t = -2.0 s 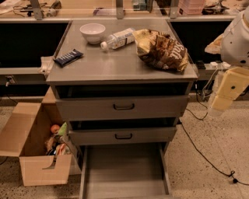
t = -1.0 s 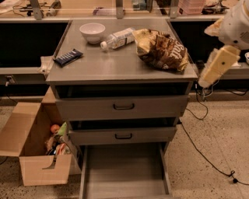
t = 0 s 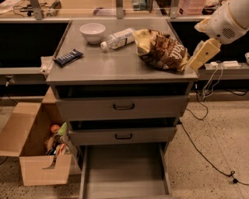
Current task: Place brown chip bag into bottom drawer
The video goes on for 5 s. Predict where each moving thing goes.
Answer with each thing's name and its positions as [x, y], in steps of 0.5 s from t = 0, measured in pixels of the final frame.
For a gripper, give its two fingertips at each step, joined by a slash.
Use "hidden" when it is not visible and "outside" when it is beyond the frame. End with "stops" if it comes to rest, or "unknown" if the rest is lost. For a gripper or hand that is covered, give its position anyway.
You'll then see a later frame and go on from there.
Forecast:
brown chip bag: [162, 50] [162, 50] [162, 50] [162, 50] [162, 50] [162, 50] [162, 50] [162, 49] [163, 49] [165, 45] [167, 42]
robot gripper: [188, 71]/[188, 62] [175, 64]/[175, 55] [155, 58]/[156, 49] [151, 57]/[152, 48] [151, 56]/[153, 47] [158, 59]/[158, 49] [165, 62]/[164, 51] [169, 65]/[168, 55] [171, 64]/[170, 58] [175, 56]/[175, 50] [180, 49]/[179, 43]

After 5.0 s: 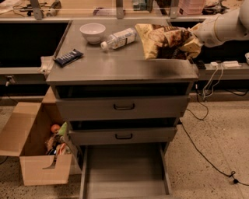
brown chip bag: [167, 42] [165, 44] [161, 49] [160, 63] [159, 78] [159, 99] [161, 133] [160, 144] [158, 148] [151, 160] [148, 166]
robot gripper: [180, 49]/[179, 43] [179, 51]/[178, 45] [177, 56]/[177, 49] [178, 69]/[178, 63] [179, 83]/[179, 77] [179, 104]/[178, 98] [177, 140]/[175, 134] [174, 151]/[173, 145] [171, 155]/[170, 149] [163, 165]/[162, 160] [158, 171]/[156, 166]

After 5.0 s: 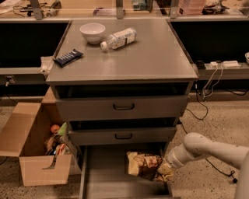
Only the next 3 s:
brown chip bag: [148, 166] [145, 167] [140, 168] [139, 168] [137, 168] [137, 169] [136, 169]
robot gripper: [158, 171]/[156, 166] [152, 171]/[151, 167] [148, 173]/[147, 168] [146, 172]/[145, 168] [144, 172]/[143, 168] [143, 173]/[142, 168] [142, 175]/[141, 166]

